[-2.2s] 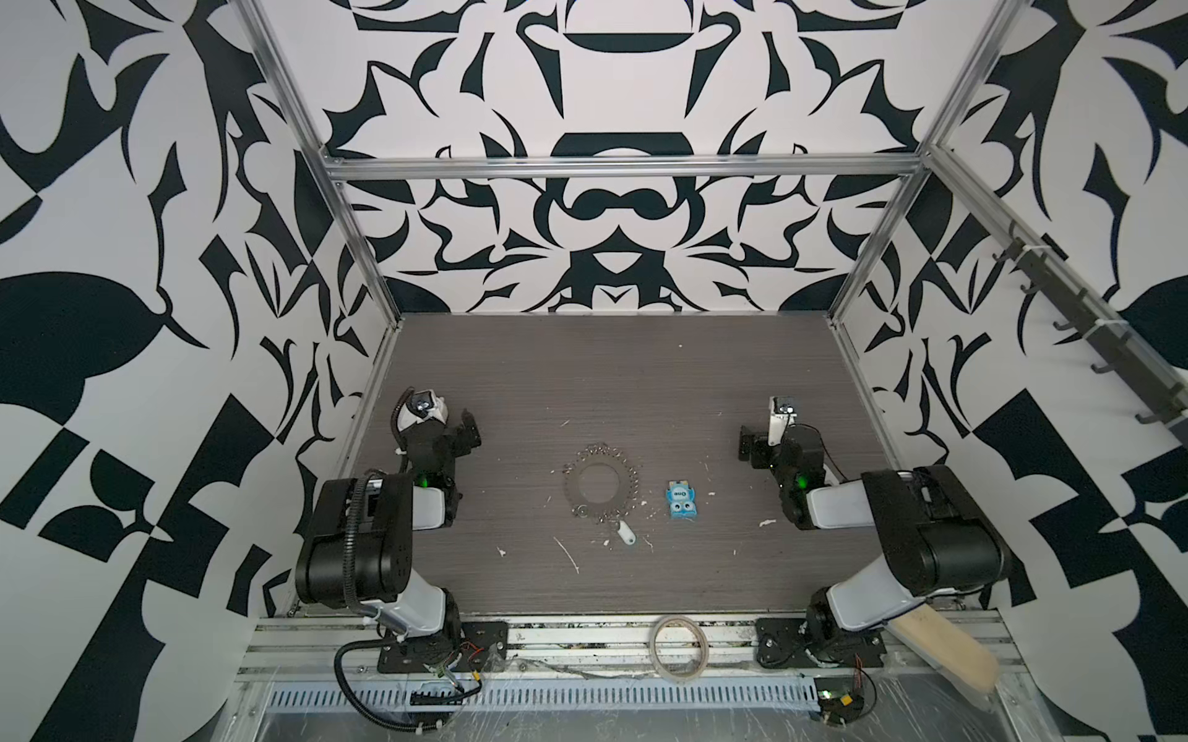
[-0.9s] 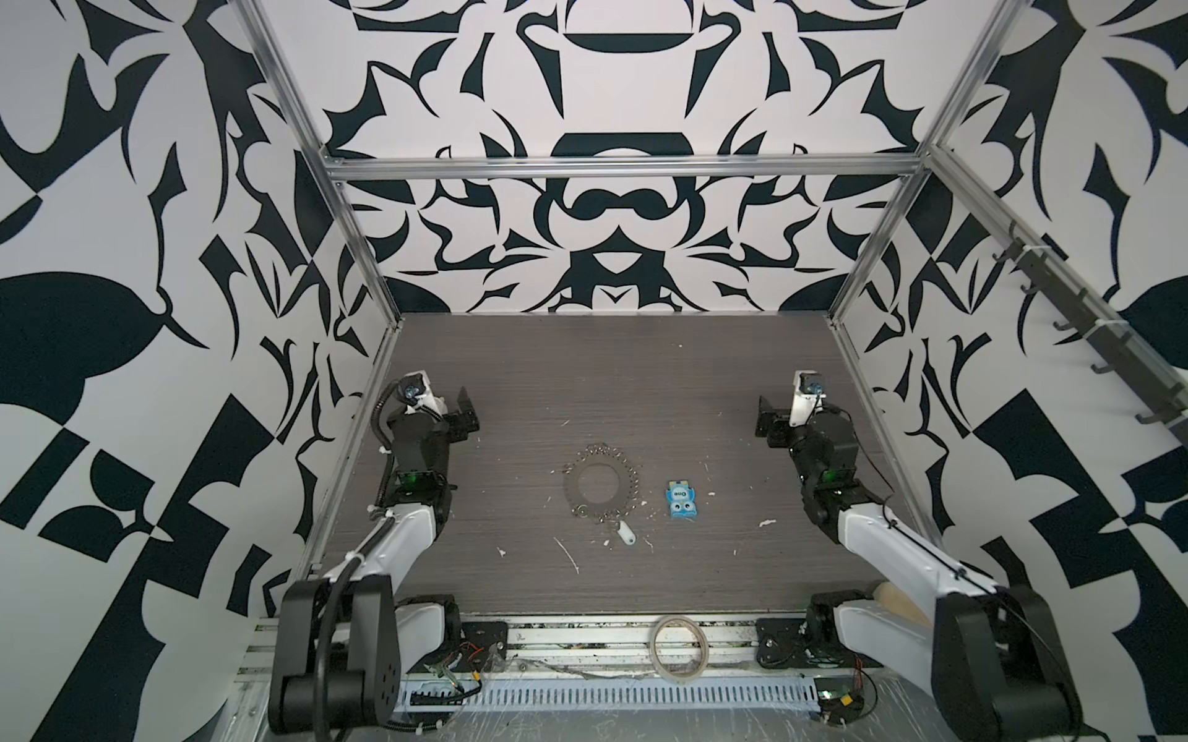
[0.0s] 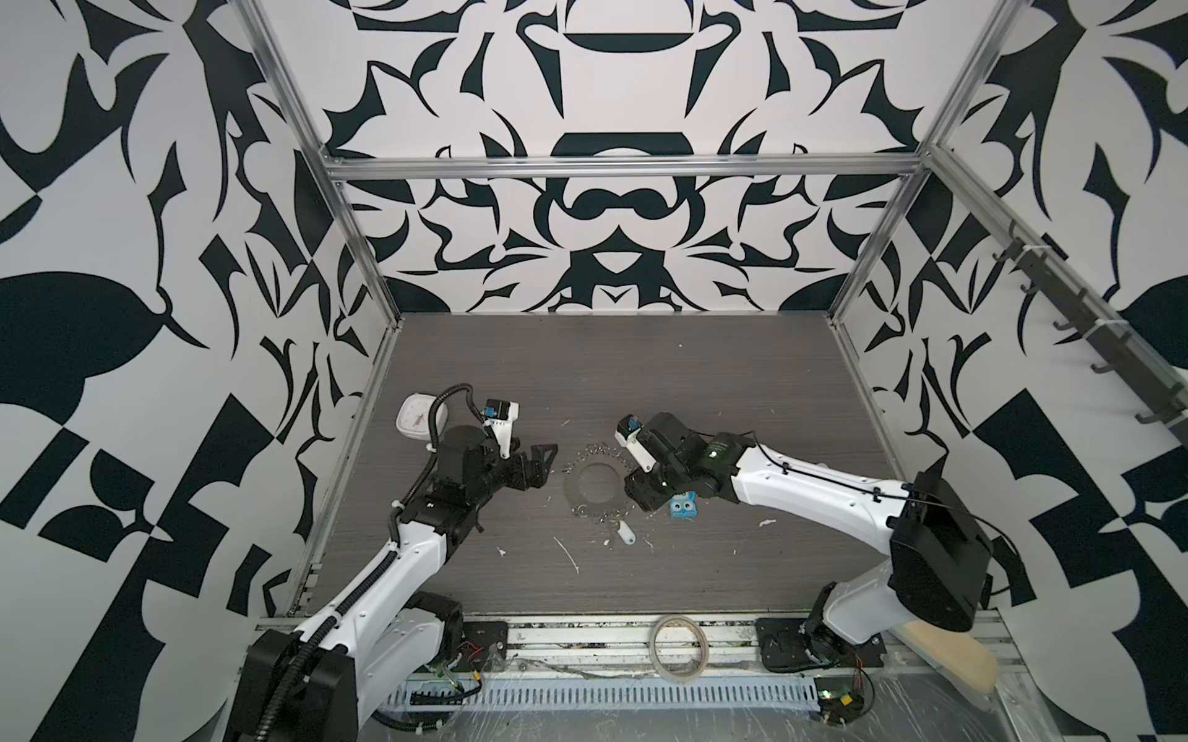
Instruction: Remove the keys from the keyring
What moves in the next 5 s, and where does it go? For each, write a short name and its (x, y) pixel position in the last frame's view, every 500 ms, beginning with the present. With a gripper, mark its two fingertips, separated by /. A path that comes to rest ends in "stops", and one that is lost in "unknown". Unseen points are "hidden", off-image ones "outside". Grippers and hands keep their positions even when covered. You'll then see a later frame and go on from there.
large metal disc with small keyrings: (600, 482) (600, 482) (600, 482) (600, 482) (600, 482) (610, 489) (623, 495) (617, 483) (611, 471) stops
robot's left gripper: (521, 439)/(557, 450) (531, 454)/(564, 463) (530, 457)/(563, 465) (532, 457)/(563, 465) (533, 457)/(563, 464) (551, 446)/(576, 462) (582, 441)/(593, 464) (605, 442)/(608, 461) (618, 451)/(620, 465) stops
robot's right gripper: (629, 491)/(649, 476) (617, 500)/(627, 492) (613, 509)/(620, 503) (614, 512)/(618, 509) (619, 510)/(619, 510) (623, 500)/(623, 500) (636, 471)/(636, 471) (631, 461)/(631, 461) (626, 452)/(626, 452) (623, 451)/(623, 451) (617, 458)/(617, 458)

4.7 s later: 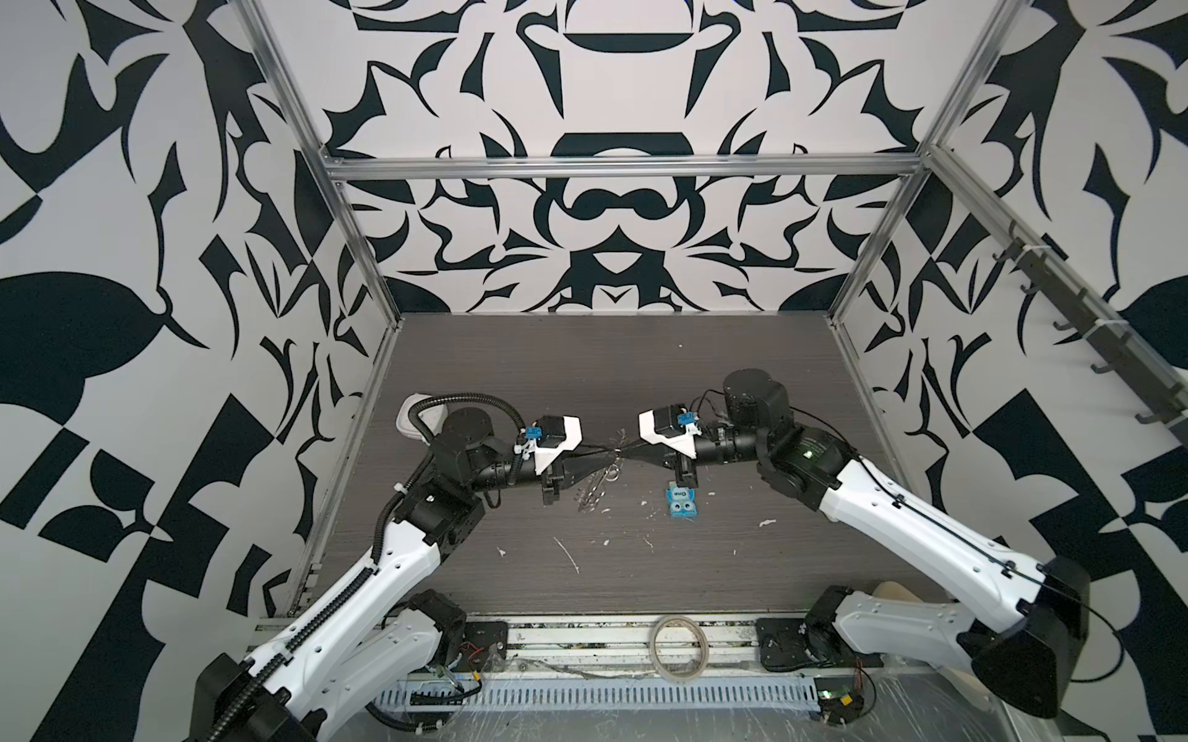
robot's left gripper: (612, 447)/(615, 460) (614, 451)/(615, 460) (614, 457)/(614, 457) (611, 453)/(611, 453) (607, 440)/(607, 440) (609, 434)/(609, 434) (609, 435)/(609, 435) (603, 449)/(603, 449) (603, 459)/(603, 459) stops
robot's right gripper: (619, 453)/(619, 453) (616, 458)/(616, 458) (616, 456)/(616, 456) (631, 448)/(634, 422) (635, 452)/(640, 430) (620, 454)/(625, 430) (625, 465)/(630, 439) (636, 461)/(639, 439) (625, 468)/(625, 455) (622, 462)/(624, 448) (613, 468)/(613, 456)

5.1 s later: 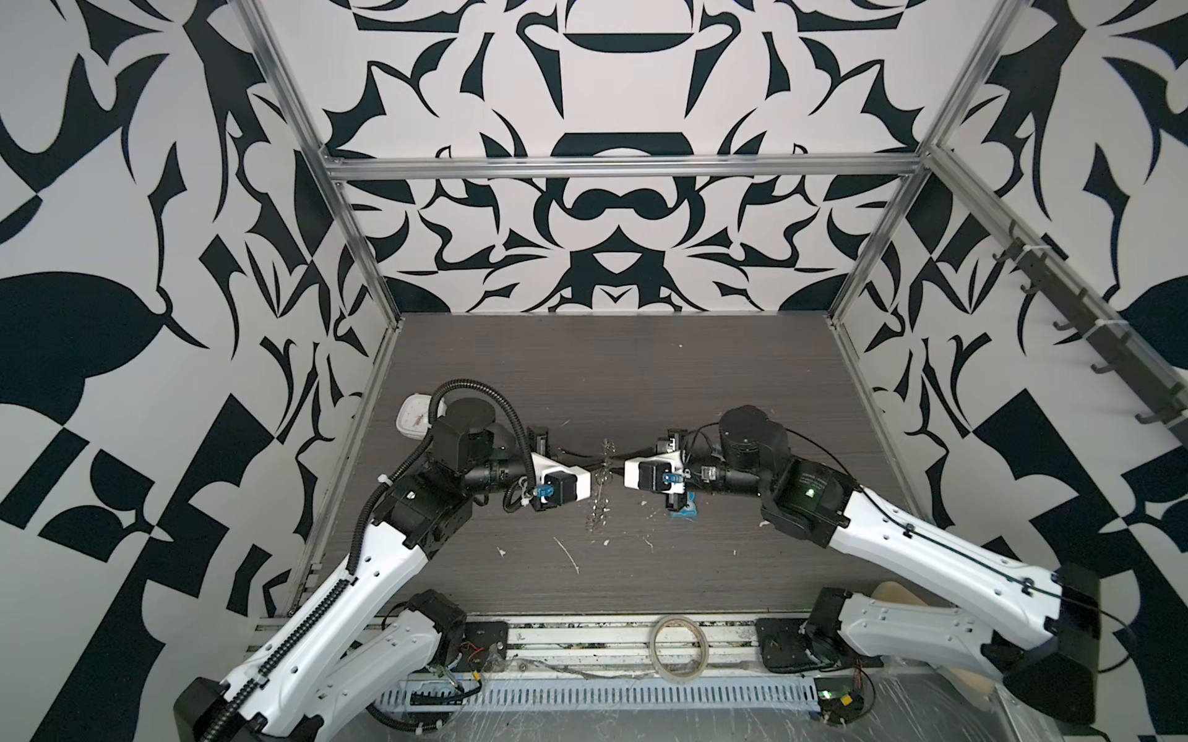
robot's right gripper: (611, 468)/(612, 458) (609, 462)/(609, 462) (611, 460)/(611, 460) (610, 461)/(610, 461) (611, 469)/(612, 452) (630, 456)/(634, 438) (619, 458)/(624, 437) (611, 472)/(615, 438) (605, 469)/(608, 440) (601, 470)/(603, 449) (604, 470)/(604, 462)

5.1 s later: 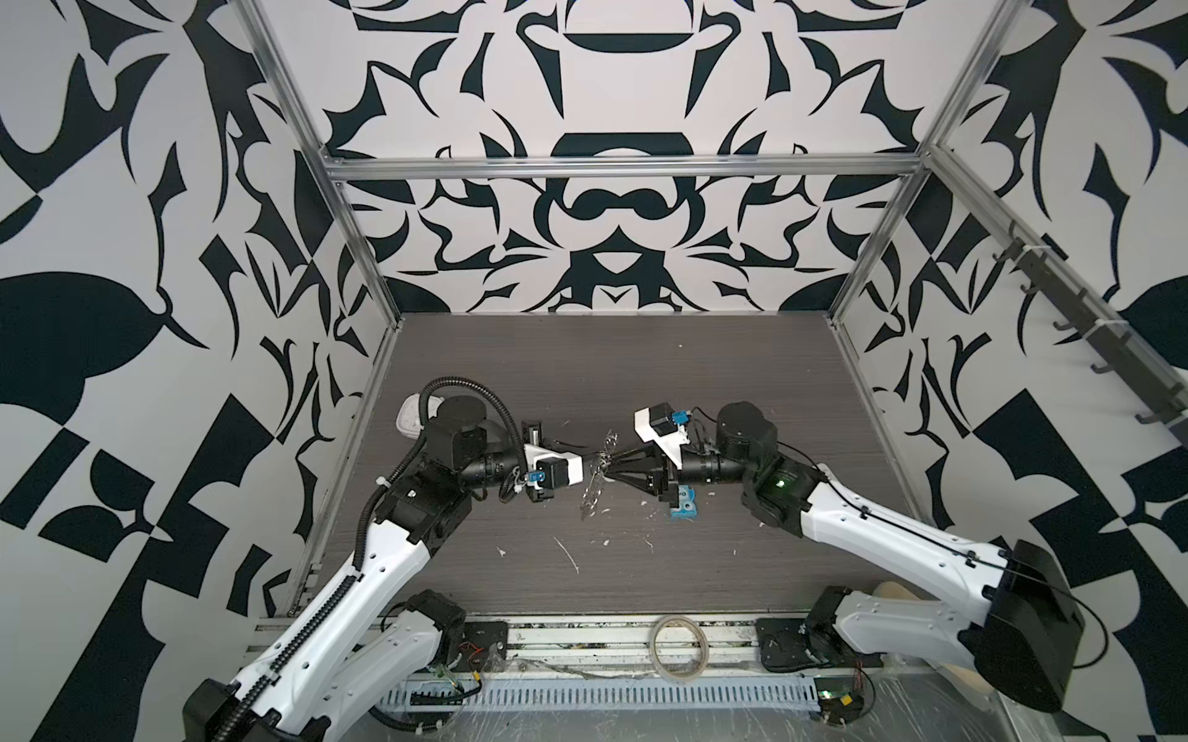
large metal disc with small keyrings: (600, 475) (601, 476) (606, 478) (613, 475) (612, 471) (616, 471) stops
robot's right gripper: (605, 472)/(605, 462) (607, 471)/(607, 470) (621, 465)/(621, 464) (622, 466)/(622, 465) (625, 461)/(625, 460) (625, 467)/(625, 466) (625, 475)/(625, 474) (625, 473)/(625, 472) (625, 469)/(625, 468) (626, 464)/(626, 463) (627, 446)/(627, 445)

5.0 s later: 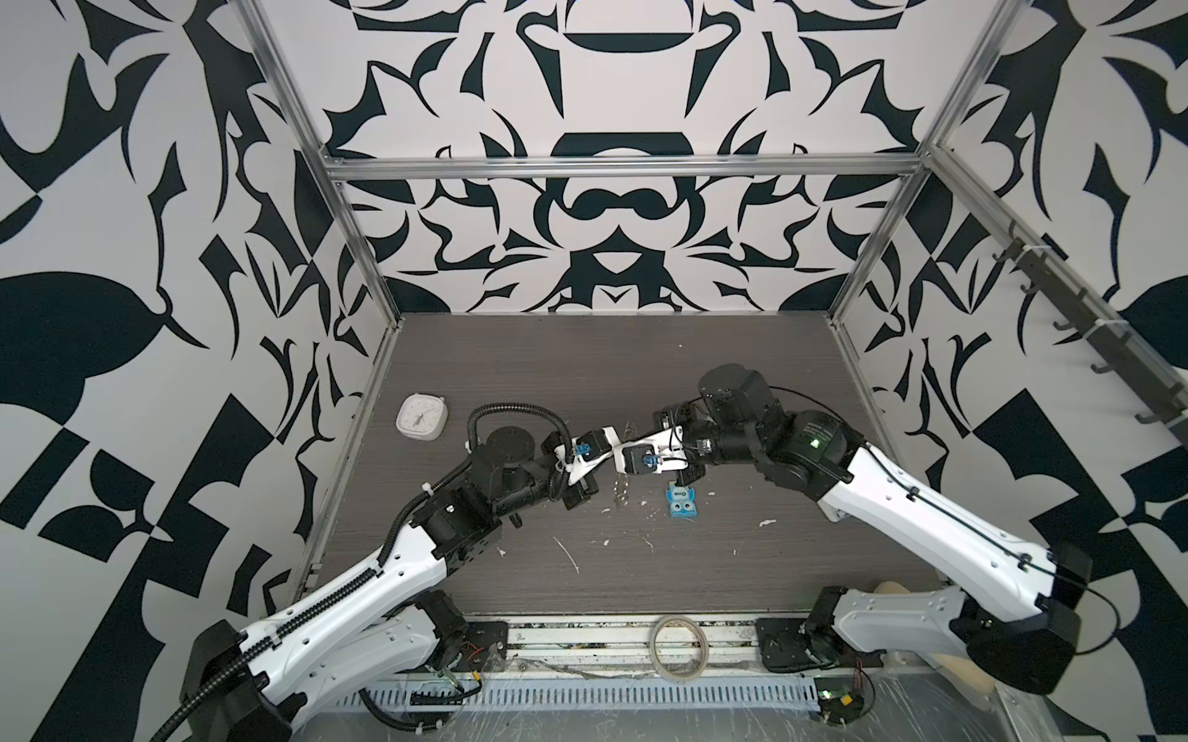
large metal disc with small keyrings: (622, 466) (628, 462) (629, 464) (631, 464) (632, 453) (636, 446) (642, 449) (642, 443) (637, 417) (624, 417) (630, 437)
key with pale green head: hidden hidden hidden hidden hidden hidden hidden hidden (622, 406) (616, 405) (630, 432)
robot's left gripper: (620, 449)/(620, 449) (622, 445)/(622, 445) (620, 437)/(620, 437) (624, 430)/(628, 437) (622, 426)/(629, 438) (625, 427)/(625, 427) (624, 414)/(624, 414) (628, 412)/(628, 412) (616, 383)/(616, 383) (615, 391)/(615, 391) (627, 418)/(627, 418)
robot's right gripper: (627, 447)/(627, 446) (627, 446)/(627, 445) (626, 439)/(625, 438) (629, 431)/(629, 430) (630, 426)/(630, 426) (631, 422)/(631, 421) (637, 411)/(637, 410) (637, 413)/(637, 412) (632, 455)/(646, 420) (684, 405)/(701, 370) (671, 409)/(678, 378)

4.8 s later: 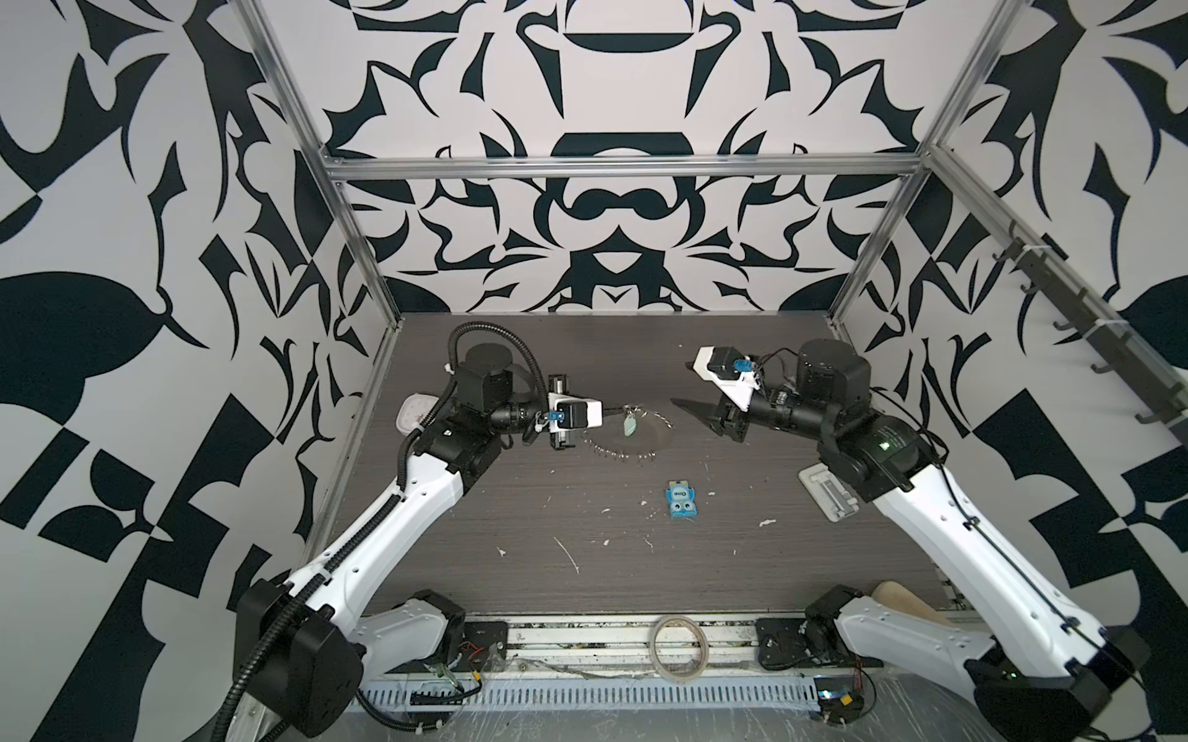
large metal disc with small keyrings: (627, 432) (632, 443) (633, 454) (633, 461) (633, 466) (632, 471) stops
key with pale green head: (629, 423) (631, 441) (634, 453) (632, 459) stops
robot's left gripper: (621, 407)/(621, 407) (629, 427)/(629, 427) (628, 435)/(628, 435) (628, 440)/(628, 440) (628, 442)/(628, 442) (628, 445)/(628, 445) (627, 448)/(627, 448) (625, 448)/(625, 448) (626, 442)/(622, 458) (613, 423)/(611, 455) (619, 437)/(626, 458)
robot's right gripper: (674, 398)/(687, 367) (666, 413)/(671, 386) (651, 429)/(652, 407) (645, 432)/(646, 411) (643, 441)/(644, 422) (641, 449)/(641, 434) (637, 453)/(636, 447) stops

